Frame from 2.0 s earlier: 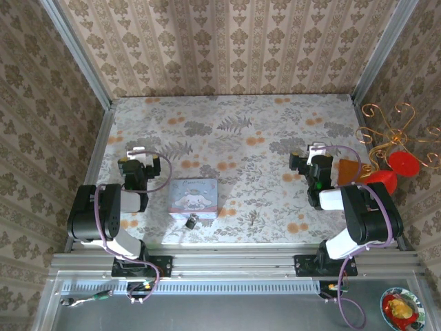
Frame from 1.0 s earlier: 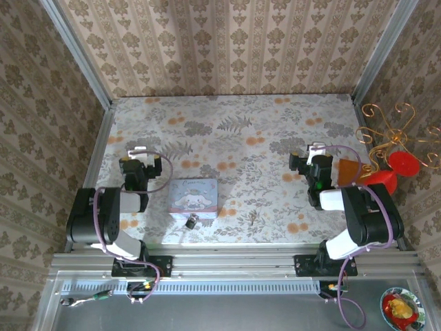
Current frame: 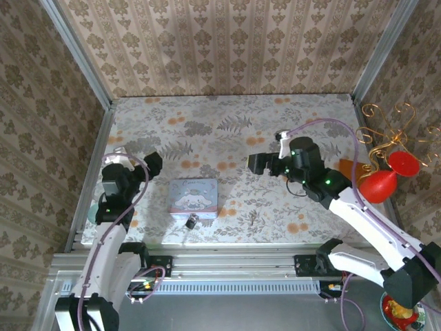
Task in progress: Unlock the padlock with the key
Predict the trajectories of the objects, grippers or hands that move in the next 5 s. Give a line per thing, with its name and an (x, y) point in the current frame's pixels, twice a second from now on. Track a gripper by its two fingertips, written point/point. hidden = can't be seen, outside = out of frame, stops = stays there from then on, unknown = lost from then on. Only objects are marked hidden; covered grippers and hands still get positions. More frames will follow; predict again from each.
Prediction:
small metal key: (253, 218) (253, 218) (253, 218) (253, 218) (253, 218) hidden hidden hidden hidden hidden (231, 183)
robot's left gripper: (134, 161)/(155, 153) (173, 171)/(196, 176) (174, 181)/(196, 188) (174, 179)/(196, 186) (174, 179)/(195, 186) (171, 179)/(193, 185) (168, 179)/(192, 184) (181, 181)/(202, 189) (218, 182)/(231, 201) (227, 182)/(236, 197) (232, 187)/(237, 196)
robot's right gripper: (251, 157)/(273, 155) (240, 199)/(259, 196) (248, 215)/(262, 214) (252, 216)/(260, 216) (253, 215)/(257, 215) (253, 214)/(256, 214) (253, 211)/(254, 211) (248, 202)/(248, 202) (238, 179)/(239, 179) (236, 181)/(236, 181) (234, 181)/(234, 181)

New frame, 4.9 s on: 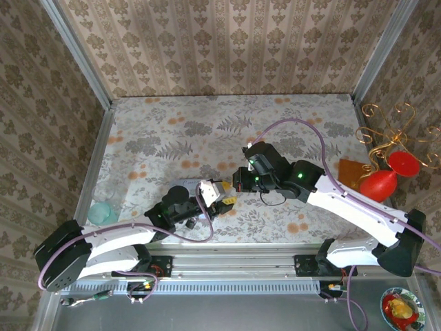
small metal key: (232, 183) (230, 183) (228, 181) (225, 178) (230, 182) (232, 184) (233, 185) (233, 186) (233, 185) (230, 177) (223, 166)
robot's left gripper: (232, 187)/(237, 197) (232, 187)/(234, 191) (232, 188)/(232, 189) (224, 174)/(225, 174) (228, 182)/(228, 182) (231, 186)/(231, 187) (231, 186)/(231, 187) (231, 186)/(231, 187) (230, 186)/(230, 186) (207, 159)/(217, 169) (203, 161)/(209, 155)
robot's right gripper: (234, 181)/(235, 181) (233, 181)/(233, 181) (232, 180)/(235, 180) (239, 179)/(250, 184) (234, 173)/(239, 180) (235, 180)/(239, 185) (234, 183)/(238, 187) (232, 185)/(234, 187) (234, 186)/(234, 187) (237, 177)/(237, 177) (225, 169)/(225, 169)

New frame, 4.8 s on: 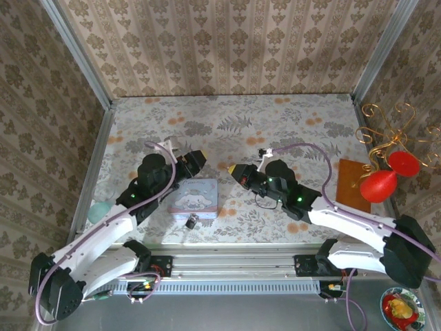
small metal key: (226, 167) (218, 163) (210, 160) (209, 161) (209, 162) (210, 162) (213, 160) (211, 161) (210, 163) (232, 170) (236, 180)
robot's left gripper: (198, 156)/(205, 153) (205, 159)/(209, 152) (205, 159)/(208, 152) (207, 157)/(208, 154) (208, 157)/(208, 157) (206, 156)/(206, 156) (212, 155)/(212, 154) (212, 154)/(212, 154) (208, 156)/(210, 154) (179, 173)/(191, 169) (177, 211)/(192, 212)
robot's right gripper: (230, 169)/(231, 170) (219, 167)/(219, 167) (214, 162)/(214, 162) (212, 162)/(212, 162) (214, 163)/(214, 163) (219, 156)/(227, 163) (213, 160)/(216, 163) (212, 162)/(214, 163) (213, 163)/(213, 163) (235, 171)/(235, 171) (241, 185)/(241, 185)

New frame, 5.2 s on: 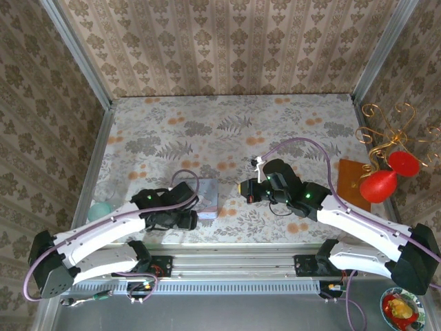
light blue cartoon tin box: (194, 199) (194, 196) (198, 186) (214, 157) (214, 154) (214, 154) (214, 154) (213, 158) (212, 162) (211, 166) (210, 172)
small metal key: (237, 184) (237, 185) (238, 186) (245, 185) (248, 181) (249, 182) (249, 183) (241, 186) (233, 190) (226, 194) (220, 198)
robot's left gripper: (177, 220)/(191, 221) (183, 221)/(198, 222) (192, 209)/(206, 211) (219, 176)/(231, 178) (212, 183)/(225, 184) (214, 182)/(225, 181) (217, 178)/(226, 176) (219, 174)/(224, 173) (214, 175)/(216, 174) (208, 184)/(209, 183) (205, 191)/(206, 189)
robot's right gripper: (240, 187)/(240, 187) (241, 189)/(241, 189) (241, 189)/(242, 189) (249, 187)/(249, 187) (251, 184)/(252, 184) (252, 187)/(253, 187) (252, 186)/(252, 186) (251, 187)/(252, 187) (245, 191)/(245, 191) (227, 196)/(227, 197) (223, 203)/(223, 203)

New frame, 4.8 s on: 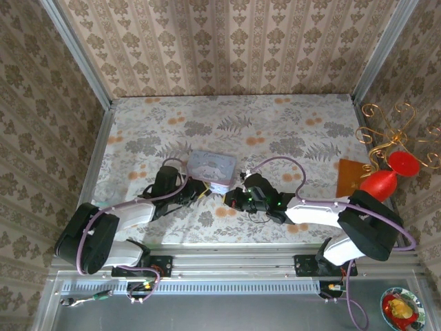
light blue cartoon tin box: (211, 171) (209, 173) (210, 173) (215, 172) (220, 169) stops
small dark padlock: (207, 191) (205, 193) (206, 193) (212, 191) (218, 190) (219, 188) stops
robot's left gripper: (206, 189)/(208, 187) (204, 190)/(205, 189) (205, 190)/(206, 189) (210, 188)/(211, 187) (218, 187)/(219, 186) (219, 186)/(220, 184) stops
robot's right gripper: (224, 199)/(225, 200) (220, 205)/(220, 205) (215, 202)/(216, 202) (222, 201)/(223, 201) (227, 198)/(228, 198) (229, 196)/(229, 196) stops

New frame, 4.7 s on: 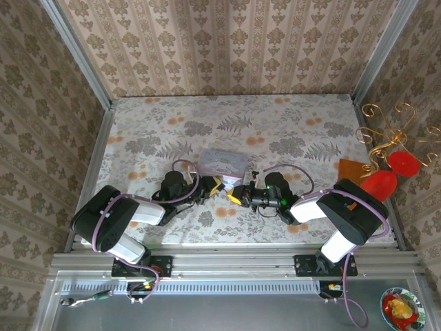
small dark padlock: (220, 187) (220, 186) (221, 185) (221, 185) (221, 185) (222, 185) (222, 184) (222, 183) (222, 181) (221, 180) (220, 178)
small metal key: (226, 192) (227, 191) (227, 190) (228, 190) (228, 189) (228, 189) (228, 188) (228, 187) (228, 186) (227, 184) (226, 181)
robot's right gripper: (229, 194)/(229, 194) (229, 193)/(230, 193) (230, 192)/(230, 192) (231, 192)/(231, 192) (230, 191)/(230, 191) (231, 191)/(231, 191) (231, 189)/(232, 190) (232, 188)/(233, 188) (231, 185)/(232, 186) (230, 184)/(231, 185) (229, 182)/(229, 182)

